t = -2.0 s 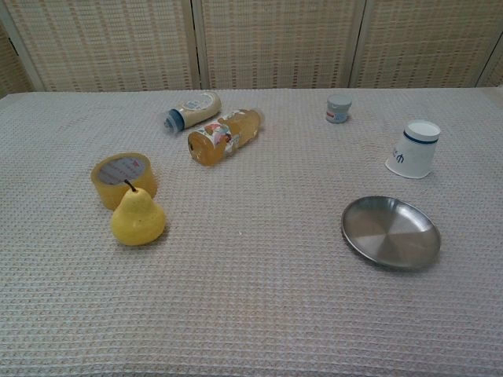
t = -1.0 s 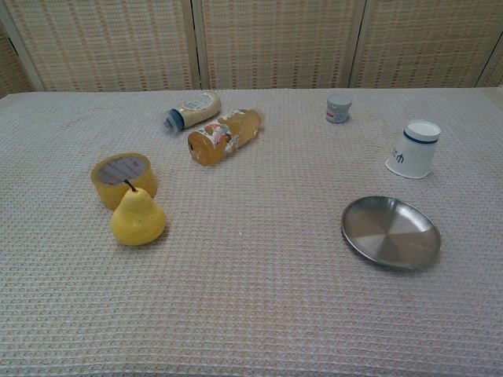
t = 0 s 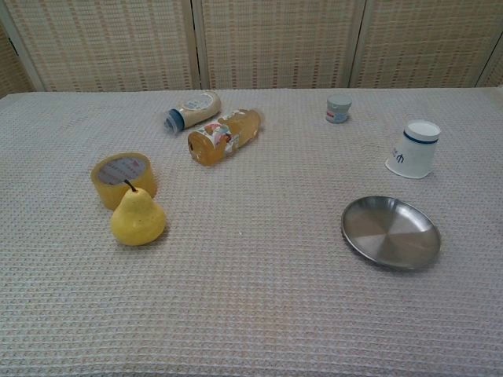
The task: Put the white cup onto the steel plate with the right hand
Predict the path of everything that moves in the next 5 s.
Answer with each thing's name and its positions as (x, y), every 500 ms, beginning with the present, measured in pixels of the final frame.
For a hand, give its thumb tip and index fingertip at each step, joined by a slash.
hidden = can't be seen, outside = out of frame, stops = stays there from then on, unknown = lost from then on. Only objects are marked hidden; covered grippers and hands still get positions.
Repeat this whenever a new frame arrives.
small white die: hidden hidden hidden hidden hidden hidden hidden hidden (460, 222) (429, 229) (420, 232)
black and silver robot hand: outside outside outside outside (501, 244)/(501, 233) (501, 244)/(501, 233) (501, 244)/(501, 232) (489, 237)/(487, 223) (458, 232)/(450, 215) (429, 237)/(420, 218) (426, 207)/(395, 167)

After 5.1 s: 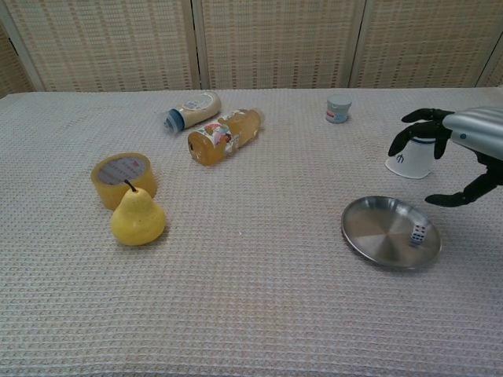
white paper cup with blue stripe: (413, 150) (413, 150) (413, 150) (415, 150) (421, 148) (410, 135) (356, 168) (388, 205) (387, 205) (404, 203) (411, 212)
black and silver robot hand: (426, 200)/(390, 155) (457, 168)/(421, 122) (420, 155)/(400, 126) (416, 153)/(398, 126) (424, 153)/(410, 129) (413, 141)/(401, 115) (364, 170)/(350, 141) (395, 206)/(375, 179) (395, 208)/(373, 181) (411, 208)/(387, 181) (412, 219)/(390, 195)

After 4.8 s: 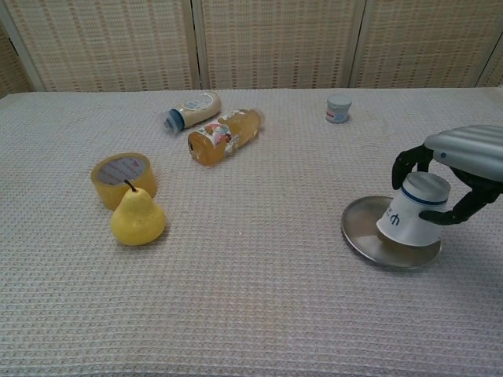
white paper cup with blue stripe: (413, 210) (408, 214) (396, 212) (398, 221) (418, 201) (420, 199) (415, 208) (416, 209) (420, 200) (448, 195) (490, 199)
round steel plate: (391, 232) (397, 231) (397, 231) (400, 233) (410, 226) stops
black and silver robot hand: (419, 214)/(395, 188) (402, 226)/(381, 204) (387, 225)/(371, 205) (387, 231)/(376, 216) (400, 210)/(392, 196) (402, 209)/(394, 195) (398, 217)/(390, 202) (399, 217)/(392, 202) (403, 209)/(397, 195) (431, 203)/(426, 188) (480, 206)/(472, 188)

